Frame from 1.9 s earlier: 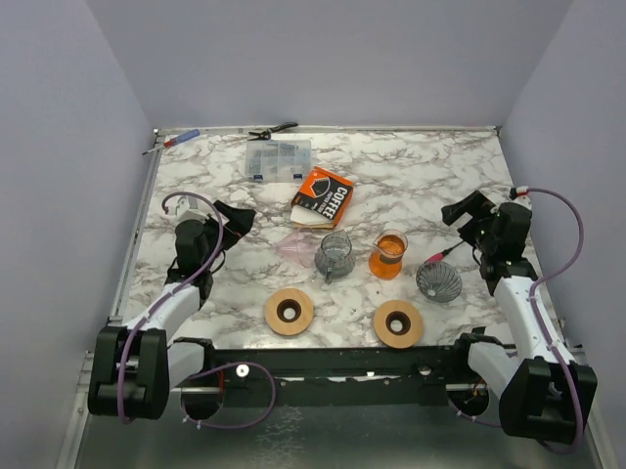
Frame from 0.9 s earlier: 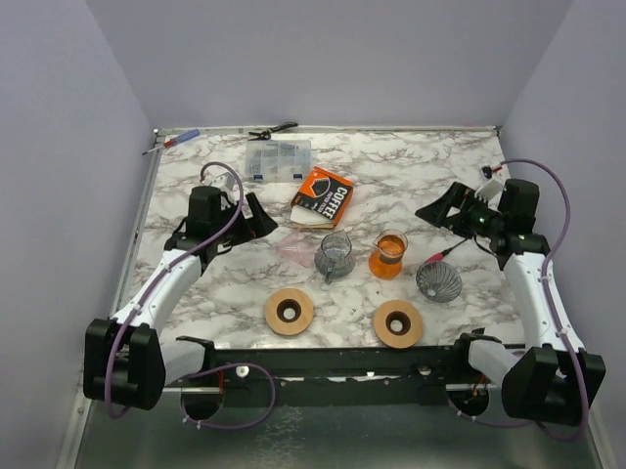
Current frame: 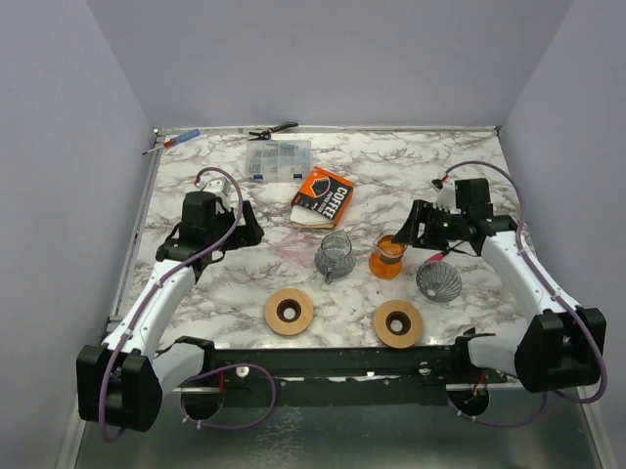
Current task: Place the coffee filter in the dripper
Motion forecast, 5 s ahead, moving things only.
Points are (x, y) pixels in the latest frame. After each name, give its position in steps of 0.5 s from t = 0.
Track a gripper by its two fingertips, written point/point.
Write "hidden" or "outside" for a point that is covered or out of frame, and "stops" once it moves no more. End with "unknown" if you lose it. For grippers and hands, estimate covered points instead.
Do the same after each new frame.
orange glass carafe: (388, 254) (383, 254) (381, 250) (389, 234) (397, 226) stops
wooden ring holder: (290, 312) (290, 312) (290, 312) (290, 312) (290, 312) (290, 312) (290, 312) (290, 312) (290, 310) (298, 297) (334, 259)
left gripper: (264, 234)/(248, 200) (264, 234)/(248, 202) (264, 234)/(248, 202) (264, 234)/(248, 202) (264, 234)/(248, 202) (276, 238)/(256, 204) (283, 265)/(266, 229) (289, 295)/(286, 262) (291, 310)/(299, 284) (290, 300)/(294, 283) (321, 269)/(322, 253)
right gripper: (392, 240)/(416, 245) (390, 247)/(405, 249) (391, 232)/(399, 234) (405, 215)/(411, 218) (406, 204)/(419, 207) (401, 208)/(424, 215) (391, 220)/(419, 228) (386, 223)/(414, 231) (383, 226)/(412, 232) (380, 229)/(411, 235) (365, 232)/(393, 237)

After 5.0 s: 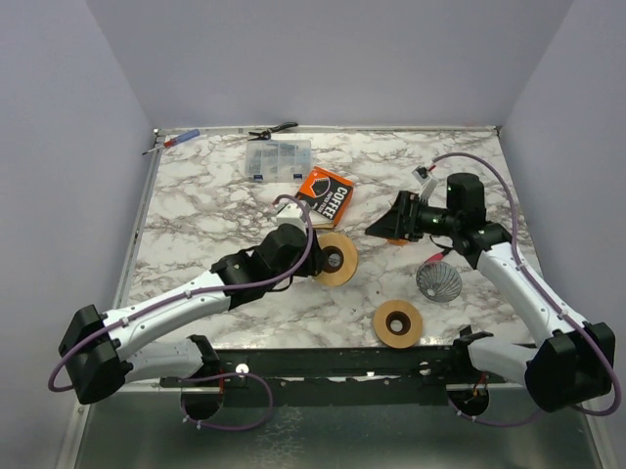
wooden ring holder: (334, 259) (338, 252) (348, 246) (356, 244) (356, 244) (352, 242) (341, 238) (336, 240) stops
left gripper: (321, 269)/(322, 253) (326, 261)/(326, 247) (333, 238)/(316, 212) (329, 234)/(293, 203) (311, 227)/(281, 197) (288, 233)/(273, 199) (269, 251)/(267, 211) stops
right gripper: (365, 232)/(393, 237) (353, 241)/(364, 243) (360, 238)/(366, 240) (370, 236)/(376, 239) (369, 236)/(375, 239) (364, 234)/(370, 237) (354, 230)/(359, 233) (348, 230)/(356, 233) (350, 228)/(364, 233) (352, 226)/(372, 232) (359, 228)/(382, 235)

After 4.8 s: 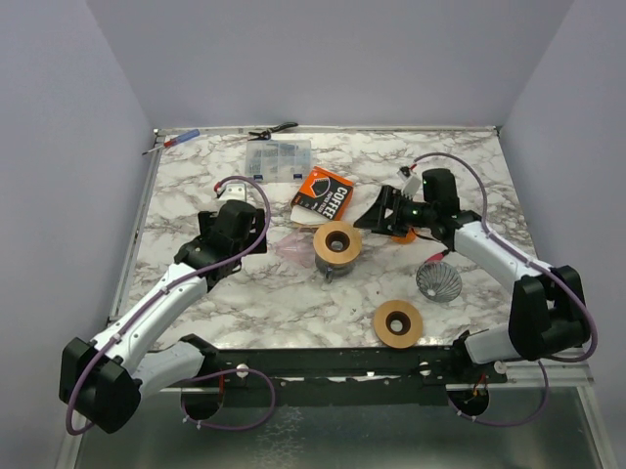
clear pink dripper cone: (296, 247) (296, 247) (296, 247) (296, 247) (296, 247) (294, 245) (289, 235) (294, 227) (301, 226) (306, 226) (312, 227)
left gripper: (266, 251)/(264, 211) (270, 250)/(267, 209) (280, 250)/(277, 209) (305, 251)/(306, 212) (298, 250)/(311, 213) (292, 246)/(308, 215) (280, 237)/(297, 211) (279, 234)/(287, 213) (285, 235)/(286, 217) (288, 236)/(289, 219) (290, 237)/(293, 219)
right gripper: (353, 225)/(377, 232) (368, 233)/(391, 240) (380, 241)/(403, 247) (380, 247)/(405, 251) (380, 248)/(405, 252) (379, 246)/(404, 251) (378, 242)/(404, 250) (375, 236)/(402, 246) (351, 229)/(377, 238) (319, 223)/(343, 230) (319, 222)/(336, 230)

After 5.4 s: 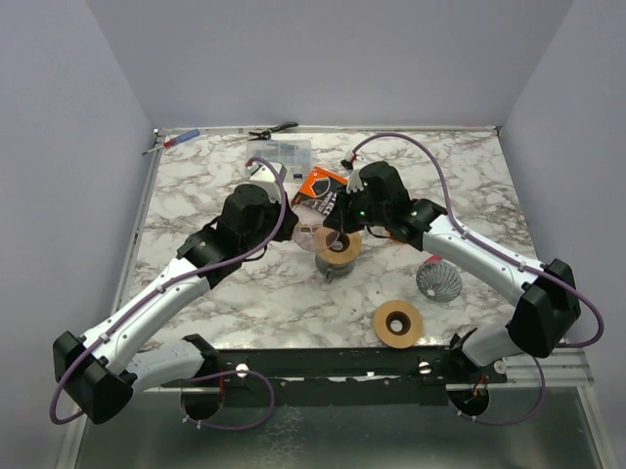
clear pink dripper cone: (315, 227) (323, 225) (330, 221) (354, 214) (346, 224) (341, 231) stops
left gripper: (291, 237)/(297, 218) (314, 224)/(297, 192) (311, 214)/(290, 189) (293, 214)/(285, 183) (287, 242)/(287, 200) (285, 245)/(285, 203) (284, 246)/(284, 204) (284, 246)/(284, 204) (290, 239)/(285, 199) (314, 212)/(295, 178) (327, 218)/(307, 181)
right gripper: (324, 224)/(336, 230) (331, 221)/(342, 229) (343, 220)/(353, 228) (365, 213)/(376, 221) (356, 225)/(368, 229) (351, 233)/(362, 234) (353, 233)/(363, 233) (351, 232)/(365, 232) (343, 226)/(370, 227) (351, 221)/(378, 226) (349, 221)/(373, 226)

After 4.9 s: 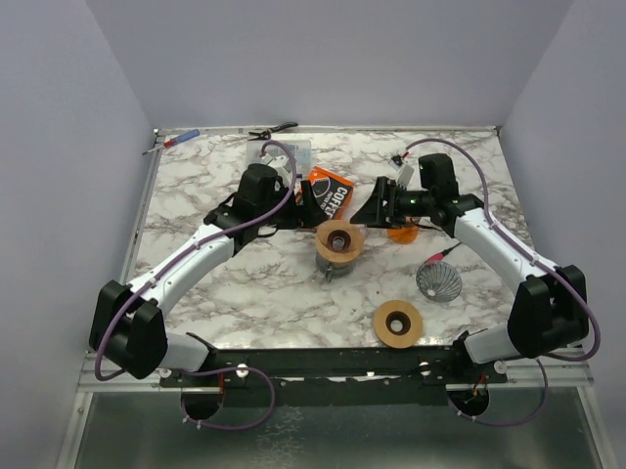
orange coffee filter box: (323, 197) (323, 197) (323, 197) (323, 197) (323, 197) (323, 197) (323, 197) (325, 196) (324, 196) (308, 209) (303, 220)
white paper coffee filter: hidden hidden hidden (311, 212) (311, 212) (311, 212) (311, 212) (311, 212) (311, 212) (297, 224) (290, 236)
left gripper: (327, 218)/(307, 181) (326, 218)/(309, 182) (325, 209)/(301, 177) (324, 199)/(291, 171) (316, 194)/(283, 167) (307, 201)/(273, 174) (313, 208)/(281, 185) (319, 202)/(301, 192) (314, 206)/(307, 202) (295, 215)/(291, 211) (290, 226)/(280, 219)
right gripper: (349, 221)/(374, 226) (349, 223)/(371, 227) (351, 219)/(376, 224) (353, 213)/(382, 220) (362, 211)/(392, 222) (372, 219)/(401, 227) (379, 223)/(408, 229) stops

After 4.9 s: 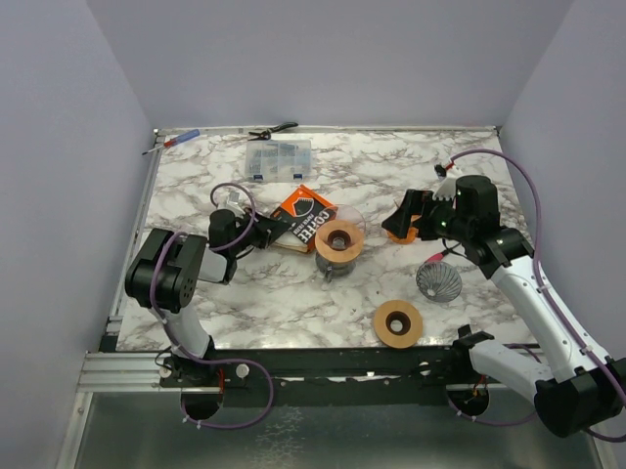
white paper coffee filter: (291, 234) (287, 239) (286, 241) (286, 241) (286, 241) (286, 241) (286, 241) (285, 241) (281, 241) (275, 241) (268, 227)
left gripper: (291, 226)/(286, 223) (289, 228)/(264, 207) (282, 227)/(249, 200) (275, 234)/(247, 210) (274, 240)/(250, 219) (272, 239)/(251, 221) (271, 237)/(254, 224) (270, 239)/(260, 232) (264, 242)/(260, 237) (256, 242)/(254, 238) (250, 228)/(248, 224)

